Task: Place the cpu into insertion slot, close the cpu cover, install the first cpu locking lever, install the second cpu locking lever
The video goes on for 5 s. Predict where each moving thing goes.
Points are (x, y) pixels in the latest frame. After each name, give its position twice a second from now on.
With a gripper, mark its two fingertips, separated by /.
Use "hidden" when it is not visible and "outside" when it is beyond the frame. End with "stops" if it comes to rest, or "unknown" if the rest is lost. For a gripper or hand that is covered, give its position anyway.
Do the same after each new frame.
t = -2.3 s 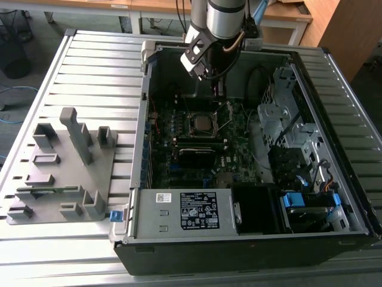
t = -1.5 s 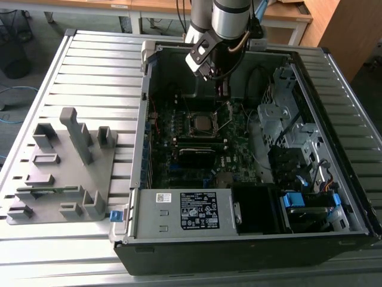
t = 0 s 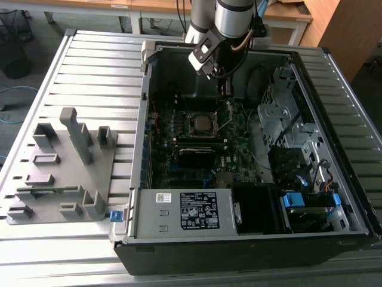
black robot gripper: (223, 100)/(227, 100) (227, 101)/(231, 101) (230, 102)/(234, 102) (233, 102)/(237, 102) (237, 103)/(241, 103) (240, 103)/(244, 103) (243, 103)/(247, 103) (244, 105)/(248, 105) (244, 106)/(248, 106) (244, 108)/(248, 108) (242, 109)/(246, 109)

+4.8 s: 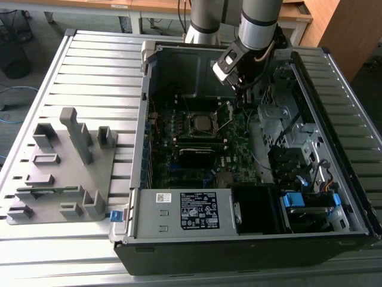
metal CPU socket cover: (223, 117) (223, 116) (221, 116) (218, 115) (213, 117) (209, 120) (204, 122) stops
black robot gripper: (244, 109)/(248, 109) (239, 109)/(243, 109) (234, 108)/(238, 108) (229, 108)/(233, 108) (224, 107)/(228, 107) (219, 107)/(224, 107) (215, 106)/(219, 106) (214, 107)/(218, 107) (214, 107)/(218, 107) stops

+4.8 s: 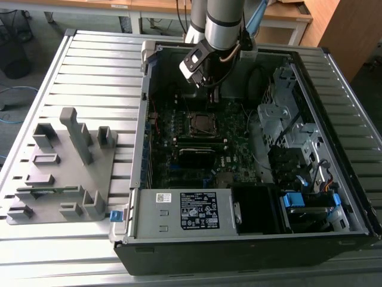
black robot gripper: (213, 108)/(217, 108) (210, 110)/(214, 110) (208, 111)/(212, 111) stops

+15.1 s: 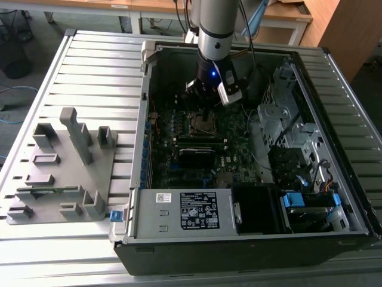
black robot gripper: (202, 121)/(206, 121) (200, 121)/(204, 121) (197, 121)/(201, 122) (194, 122)/(198, 122) (192, 123)/(195, 123) stops

